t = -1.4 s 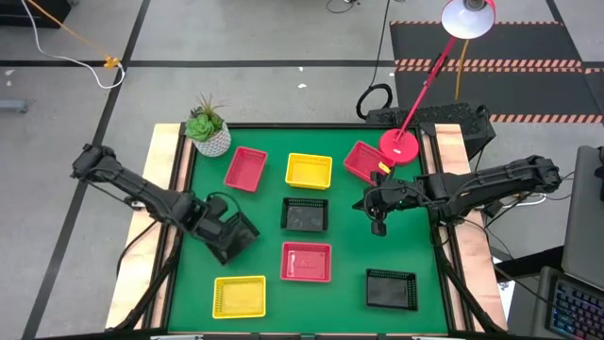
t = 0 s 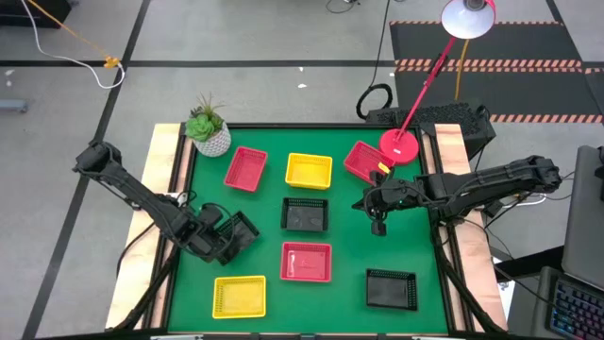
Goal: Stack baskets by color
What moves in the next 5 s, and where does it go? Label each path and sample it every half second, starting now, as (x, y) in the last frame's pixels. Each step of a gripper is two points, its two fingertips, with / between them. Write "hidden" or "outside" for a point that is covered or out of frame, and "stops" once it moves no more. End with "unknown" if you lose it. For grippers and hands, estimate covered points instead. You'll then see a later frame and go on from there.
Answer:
black plastic basket: (232, 238) (236, 235) (239, 232) (246, 225) (258, 212) (269, 198) (282, 194) (295, 196) (306, 213) stops
robot's left gripper: (212, 228)/(219, 234) (218, 233)/(219, 233) (221, 229)/(222, 230) (228, 213)/(229, 214) (240, 188)/(240, 189) (256, 180)/(256, 181) (270, 172)/(270, 173) (286, 178)/(285, 179) (299, 196)/(299, 197) stops

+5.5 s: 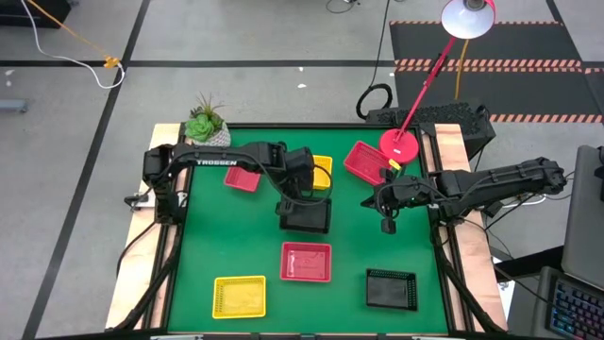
robot's left gripper: (300, 197)/(299, 198) (300, 198)/(300, 200) (304, 197)/(303, 199) (302, 194)/(301, 204) (287, 186)/(287, 197) (279, 191)/(279, 202) stops
robot's right gripper: (360, 204)/(360, 204) (360, 204)/(360, 204) (360, 204)/(360, 204) (360, 204)/(360, 204) (360, 204)/(360, 204) (341, 209)/(341, 209) (326, 239)/(326, 238) (324, 239)/(324, 239) (323, 234)/(323, 234) (324, 230)/(324, 230) (353, 204)/(353, 204)

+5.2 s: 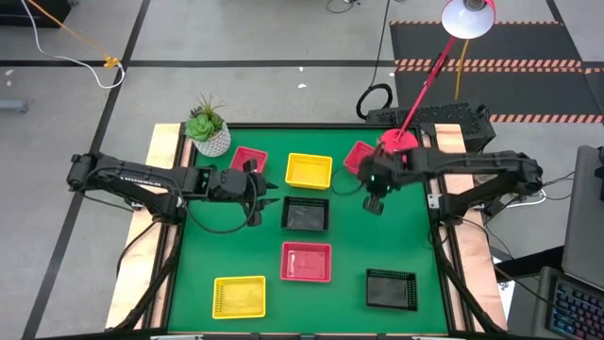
pink plastic basket: (369, 163) (369, 163) (369, 163) (369, 163) (369, 163) (369, 163) (369, 163) (369, 163) (371, 169) (367, 181) (358, 199)
robot's right gripper: (365, 188)/(365, 188) (382, 159)/(382, 159) (387, 155)/(387, 155) (384, 160)/(389, 155) (381, 160)/(386, 154) (382, 157)/(387, 152) (381, 157)/(384, 154) (384, 160)/(385, 159) (386, 163)/(387, 163) (389, 174)/(389, 174) (378, 191)/(378, 191)

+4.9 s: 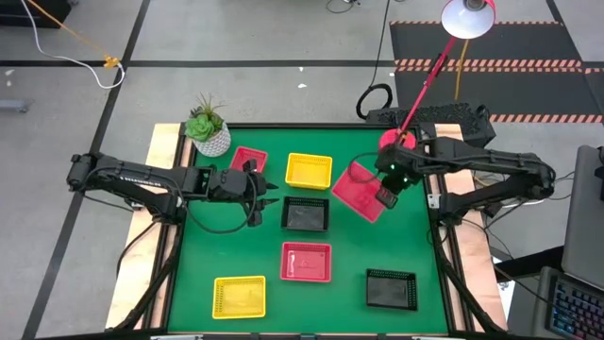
pink plastic basket: (361, 192) (346, 226) (332, 239) (318, 251) (310, 259) stops
robot's left gripper: (278, 188)/(279, 199) (277, 197)/(279, 208) (274, 211)/(275, 223) stops
robot's right gripper: (380, 186)/(380, 185) (365, 216)/(365, 216) (350, 234)/(350, 234) (335, 235)/(335, 235) (323, 240)/(323, 239) (319, 245)/(319, 244) (320, 245)/(320, 244) (323, 245)/(323, 244) (320, 245)/(320, 244) stops

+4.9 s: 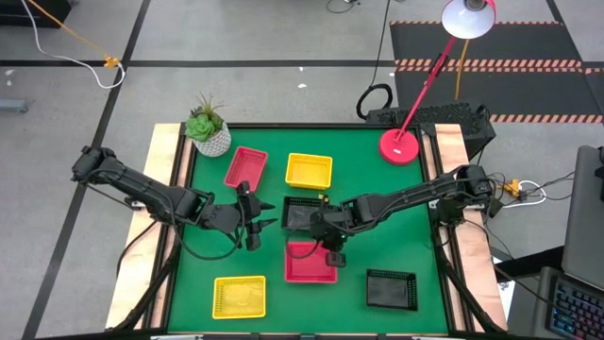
robot's left gripper: (275, 208)/(278, 219) (275, 208)/(278, 219) (275, 208)/(278, 219) (275, 208)/(278, 219) (271, 209)/(274, 220) (275, 216)/(276, 225) (277, 223)/(277, 224) (282, 223)/(282, 224) (257, 245)/(258, 248) (227, 281)/(228, 284) (219, 277)/(221, 291)
robot's right gripper: (320, 246)/(320, 244) (316, 246)/(316, 239) (323, 247)/(322, 239) (352, 251)/(353, 242) (340, 262)/(340, 254) (336, 254)/(336, 245) (337, 252)/(336, 244) (337, 252)/(337, 244) (339, 254)/(338, 246) stops

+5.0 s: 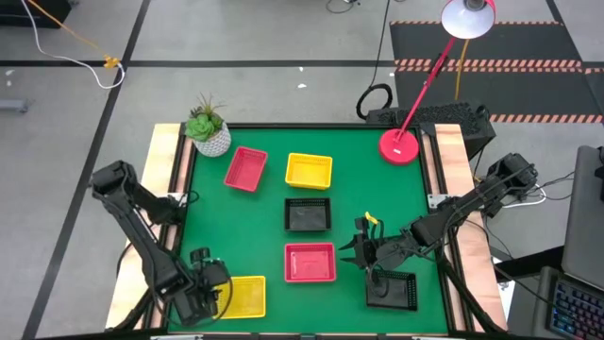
yellow plastic basket: (240, 297) (240, 297) (240, 297) (243, 293) (249, 294) (252, 280) (260, 253) (280, 215) (300, 177) (310, 158) (313, 151)
robot's left gripper: (219, 277)/(221, 291) (224, 271)/(225, 281) (226, 273)/(227, 282) (226, 278)/(226, 278) (231, 279)/(231, 280) (235, 265)/(235, 265) (243, 237)/(243, 238) (263, 182)/(263, 183) (285, 146)/(285, 146) (295, 141)/(295, 142) (296, 133)/(296, 133)
robot's right gripper: (340, 258)/(339, 250) (340, 258)/(339, 250) (340, 258)/(339, 250) (340, 258)/(339, 250) (340, 258)/(338, 250) (338, 256)/(337, 248) (336, 256)/(335, 247) (335, 250)/(334, 241) (336, 249)/(335, 241) (346, 242)/(345, 234) (348, 242)/(347, 233)

